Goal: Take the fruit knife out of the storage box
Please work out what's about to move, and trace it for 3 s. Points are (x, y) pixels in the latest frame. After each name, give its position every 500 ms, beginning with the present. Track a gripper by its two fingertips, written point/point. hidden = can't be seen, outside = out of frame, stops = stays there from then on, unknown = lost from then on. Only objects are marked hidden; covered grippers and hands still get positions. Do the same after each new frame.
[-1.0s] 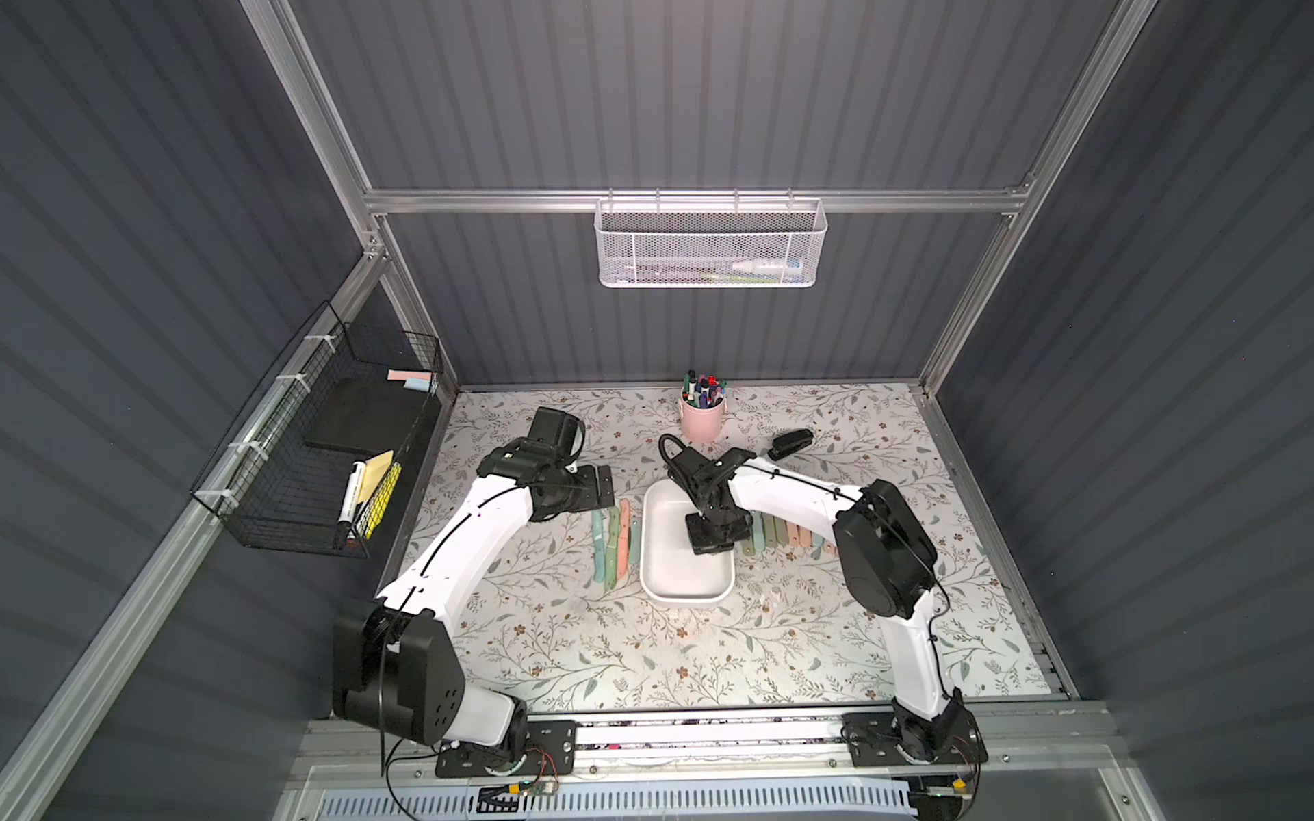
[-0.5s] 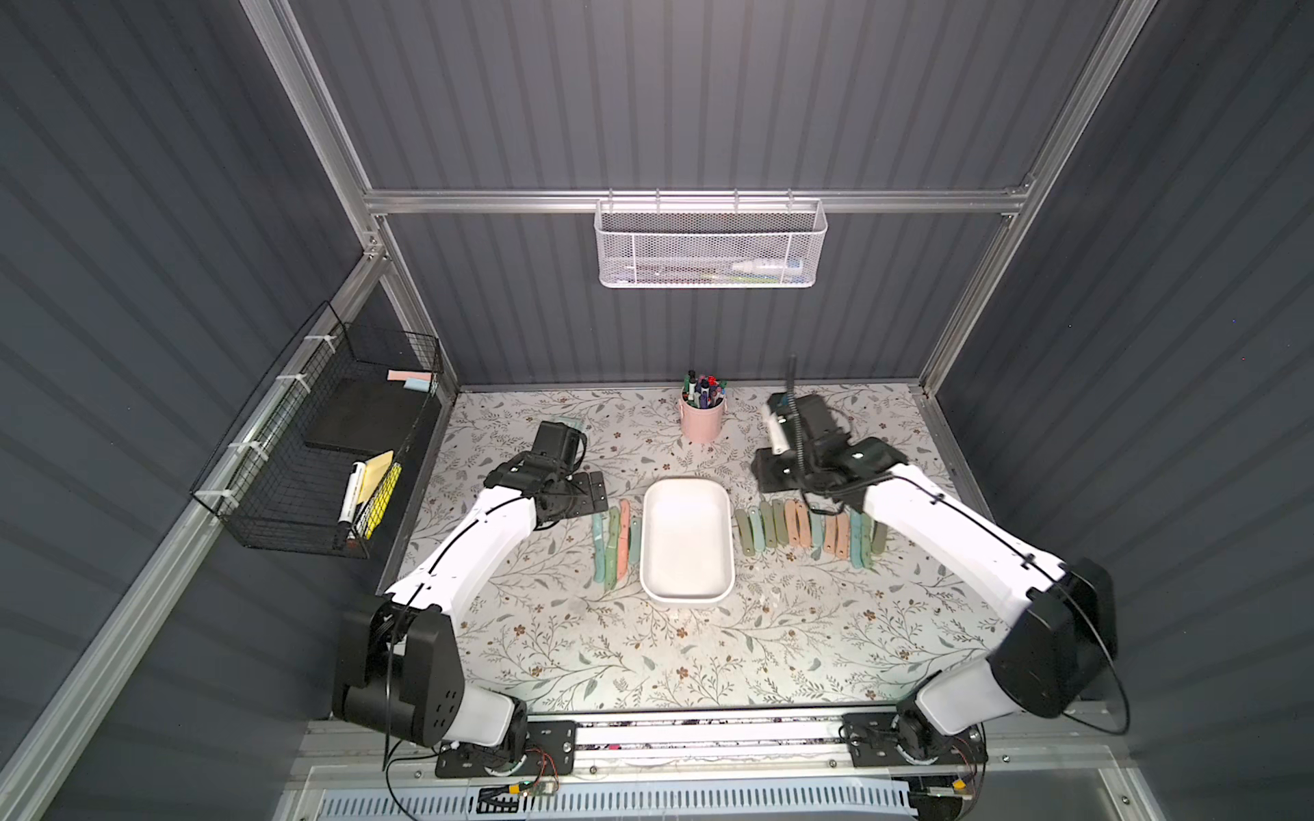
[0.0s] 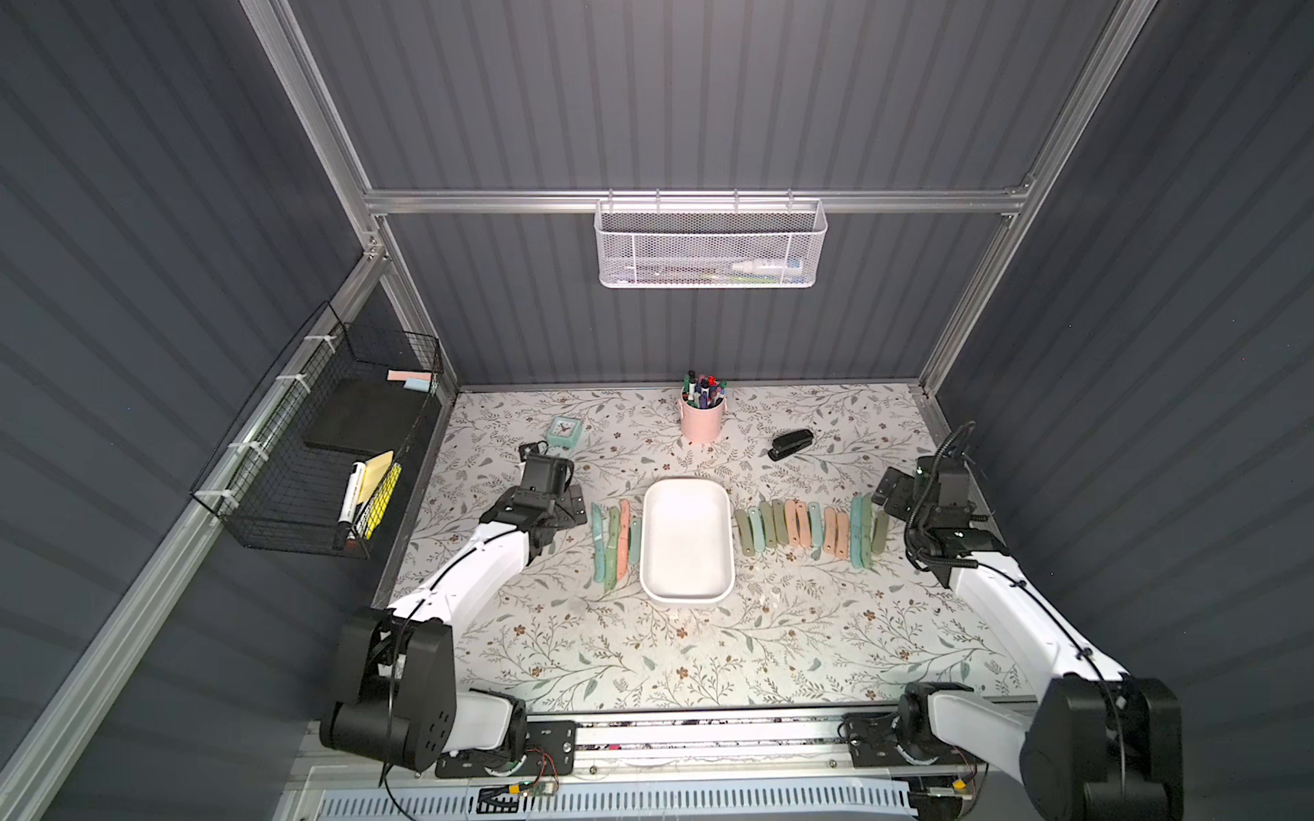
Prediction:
robot's left gripper: (517, 512)/(567, 499) (498, 527)/(547, 517) (498, 525)/(545, 514) (514, 516)/(560, 511) (520, 514)/(566, 511) stops
robot's right gripper: (890, 478)/(943, 500) (861, 486)/(911, 499) (847, 483)/(895, 490) (846, 494)/(894, 499) (845, 493)/(893, 498) (828, 492)/(873, 489) (825, 494)/(869, 489)

